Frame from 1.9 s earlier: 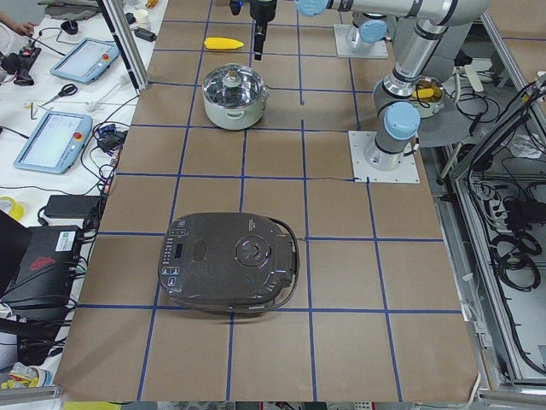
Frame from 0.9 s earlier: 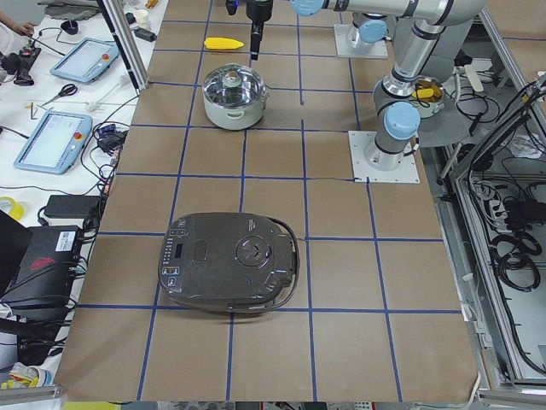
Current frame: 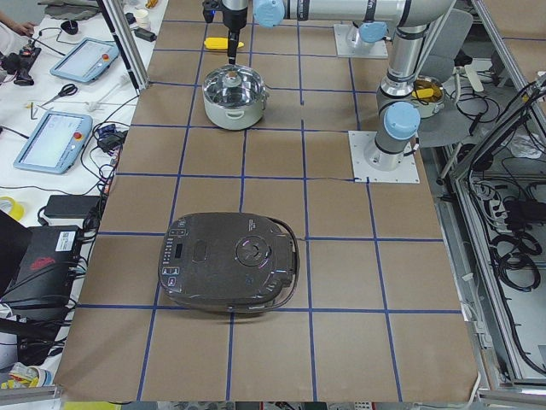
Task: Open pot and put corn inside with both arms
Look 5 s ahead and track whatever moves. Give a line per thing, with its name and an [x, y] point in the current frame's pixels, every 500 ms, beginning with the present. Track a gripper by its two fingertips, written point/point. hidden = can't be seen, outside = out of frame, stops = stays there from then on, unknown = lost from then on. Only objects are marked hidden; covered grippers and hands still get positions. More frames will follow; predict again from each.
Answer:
glass pot lid: [233, 85] [233, 85] [233, 85] [233, 85] [233, 85] [233, 85] [233, 85] [233, 86] [231, 106] [229, 126] [228, 150]
yellow corn cob: [224, 44] [224, 44] [224, 44] [224, 44] [224, 44] [224, 44] [224, 44] [224, 43] [225, 27] [227, 11] [226, 8]
right gripper: [231, 65]/[232, 56] [226, 75]/[227, 66] [223, 83]/[224, 73] [225, 85]/[226, 75] [228, 85]/[228, 75] [230, 85]/[230, 75] [230, 84]/[230, 76] [229, 84]/[230, 78] [227, 105]/[227, 98] [224, 125]/[224, 119] [223, 149]/[224, 142]
left gripper: outside outside outside [218, 29]/[219, 22] [217, 37]/[218, 31] [217, 45]/[218, 39] [217, 46]/[218, 39] [218, 45]/[218, 39] [219, 30]/[219, 24] [221, 16]/[221, 9] [220, 14]/[220, 6]

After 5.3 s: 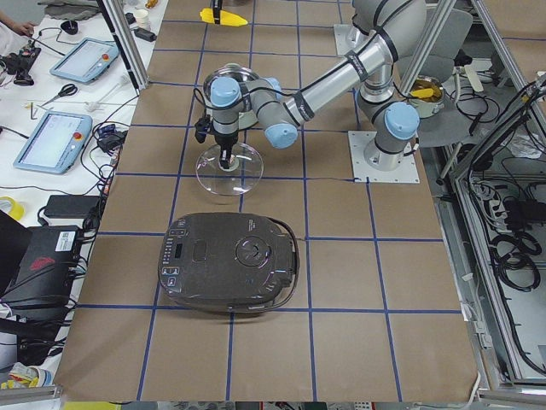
glass pot lid: [229, 168] [230, 173] [231, 177] stops
yellow corn cob: [224, 17] [226, 43] [228, 69] [229, 87] [229, 92] [231, 96] stops
right gripper: [224, 167]/[225, 161] [226, 171]/[227, 164] [227, 175]/[228, 167] [226, 176]/[227, 167] [222, 174]/[224, 162] [221, 168]/[222, 156] [222, 156]/[223, 144] [230, 123]/[231, 112] [238, 89]/[238, 80] [241, 76]/[241, 67] [243, 65]/[243, 57]
left gripper: [217, 23]/[218, 15] [218, 48]/[219, 40] [220, 74]/[221, 65] [221, 91]/[222, 82] [222, 96]/[223, 86] [225, 82]/[226, 72] [229, 63]/[229, 54] outside outside outside outside

